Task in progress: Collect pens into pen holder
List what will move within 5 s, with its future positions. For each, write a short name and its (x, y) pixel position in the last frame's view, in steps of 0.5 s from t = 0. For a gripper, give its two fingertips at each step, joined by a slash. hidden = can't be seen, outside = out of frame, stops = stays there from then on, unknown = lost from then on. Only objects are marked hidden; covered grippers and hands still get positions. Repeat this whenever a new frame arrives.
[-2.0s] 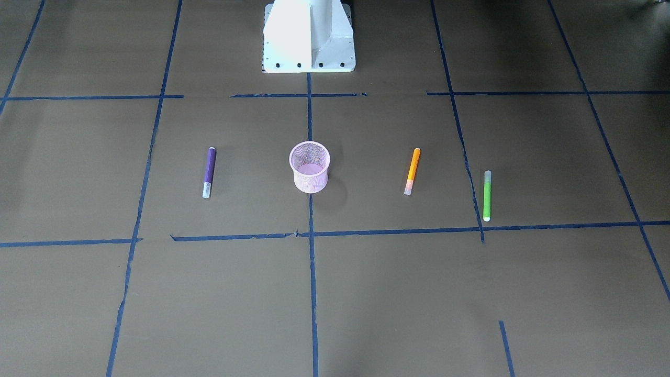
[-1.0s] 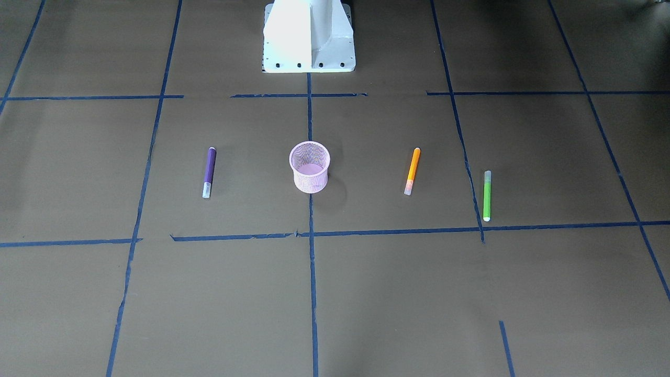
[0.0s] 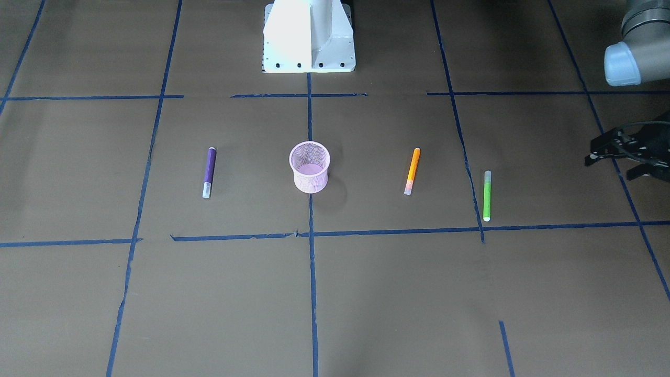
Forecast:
green pen: (487, 196) (487, 196) (487, 196) (487, 196) (487, 196) (487, 196) (480, 197) (460, 199) (439, 202) (403, 196) (349, 176)
robot's left gripper: (630, 174)/(592, 162) (563, 185)/(524, 174) (519, 199)/(482, 192) (511, 208)/(479, 202) (507, 207)/(476, 201) (501, 206)/(474, 200) (492, 204)/(481, 203) (483, 201)/(476, 201) (478, 218)/(470, 216) (393, 205)/(384, 200) (333, 168)/(326, 162)

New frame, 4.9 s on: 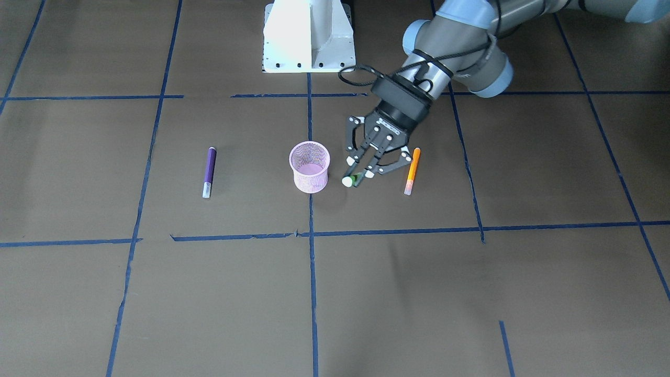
green pen: (354, 178) (336, 170) (318, 163) stops
robot's left gripper: (340, 174)/(333, 168) (324, 165)/(317, 159) (311, 161)/(304, 155) (309, 165)/(301, 159) (318, 167)/(293, 147) (324, 171)/(291, 144) (353, 202)/(315, 173) (397, 219)/(355, 194) (418, 221)/(376, 198) stops

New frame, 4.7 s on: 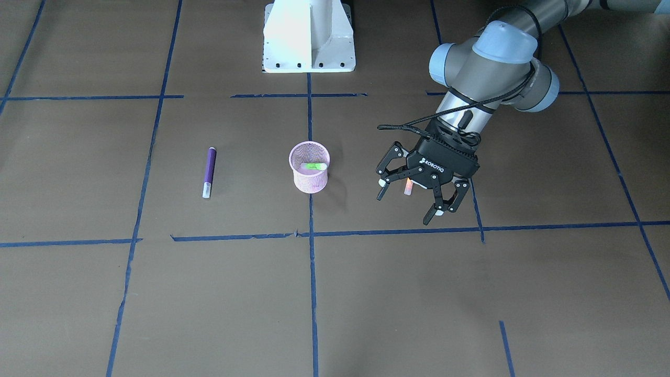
yellow pen: hidden hidden hidden hidden hidden hidden hidden (94, 198) (213, 174) (269, 161) (307, 154)
robot's left gripper: (423, 221)/(381, 199) (423, 222)/(381, 199) (423, 222)/(381, 199) (424, 222)/(382, 200) (423, 222)/(381, 200) (430, 217)/(390, 197) (441, 204)/(403, 191) (435, 195)/(399, 184) stops
robot's right gripper: outside outside outside outside outside outside outside (83, 208)/(73, 213) (215, 180)/(207, 185) (298, 150)/(291, 155) (316, 156)/(308, 160)

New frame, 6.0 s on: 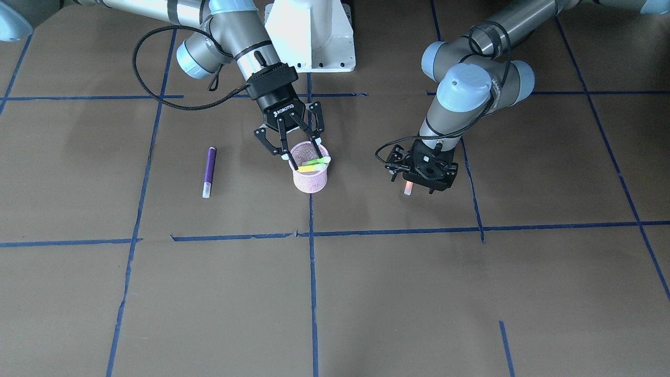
orange pen: (412, 171) (412, 171) (412, 171) (412, 171) (412, 171) (412, 171) (412, 171) (410, 169) (406, 167) (392, 158) (369, 148)
robot's left gripper: (429, 191)/(395, 179) (426, 188)/(392, 177) (425, 188)/(391, 177) (427, 188)/(393, 177) (425, 187)/(395, 178) (420, 187)/(400, 181) (417, 185)/(399, 180) (410, 184)/(404, 182) (405, 180)/(399, 178) (396, 171)/(389, 168) (367, 158)/(361, 153)
robot's right gripper: (322, 161)/(301, 171) (332, 141)/(292, 164) (282, 154)/(238, 171) (216, 154)/(168, 160) (206, 154)/(158, 157) (205, 151)/(157, 155) (206, 151)/(158, 155) (206, 151)/(158, 155) (198, 150)/(151, 154) (184, 154)/(138, 156) (179, 159)/(135, 158)

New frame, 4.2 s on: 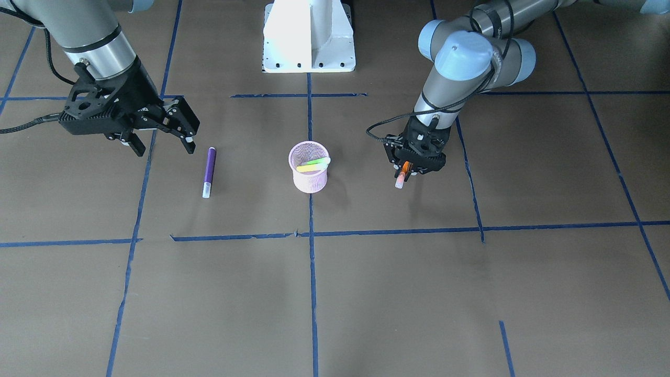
orange pen: (405, 167) (384, 153) (359, 148) (337, 149) (324, 153) (310, 158) (304, 161) stops
robot's left gripper: (404, 178)/(398, 176) (386, 166)/(379, 162) (357, 156)/(350, 150) (323, 157)/(317, 151) (300, 162)/(294, 156) (302, 171)/(296, 165) (302, 169)/(296, 164) (315, 176)/(289, 150) (323, 180)/(291, 151) (363, 192)/(327, 162) (436, 197)/(398, 166)
robot's right gripper: (192, 151)/(145, 154) (182, 156)/(137, 156) (175, 161)/(132, 159) (173, 160)/(128, 163) (175, 160)/(131, 165) (177, 160)/(133, 164) (177, 160)/(133, 164) (177, 160)/(133, 164) (185, 158)/(142, 163) (203, 160)/(162, 164) (229, 179)/(192, 181)

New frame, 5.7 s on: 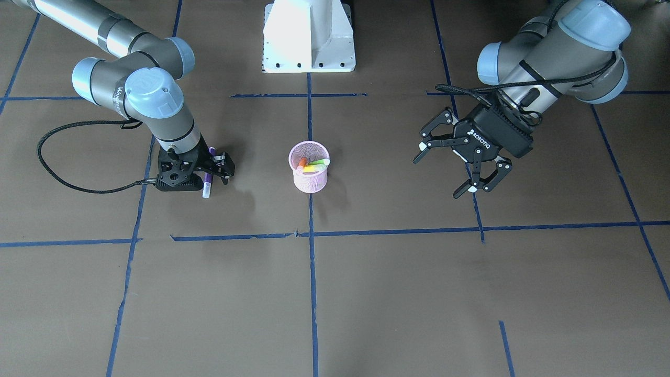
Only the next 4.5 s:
purple pen: (209, 172) (209, 172) (209, 172) (209, 172) (212, 169) (234, 155) (255, 141) (274, 140) (292, 146) (305, 150)
robot's left gripper: (453, 194)/(416, 163) (454, 195)/(418, 163) (456, 195)/(420, 164) (459, 196)/(422, 164) (462, 196)/(426, 165) (478, 203)/(442, 174) (492, 207)/(454, 181) (503, 207)/(466, 183) (512, 205)/(475, 183) (514, 205)/(477, 183)
robot's right gripper: (226, 184)/(189, 184) (224, 186)/(190, 187) (220, 187)/(196, 188) (212, 188)/(205, 188) (216, 184)/(209, 185) (226, 166)/(218, 168) (256, 148)/(247, 152) (296, 125)/(288, 129) (305, 134)/(297, 138) (312, 157)/(305, 160)

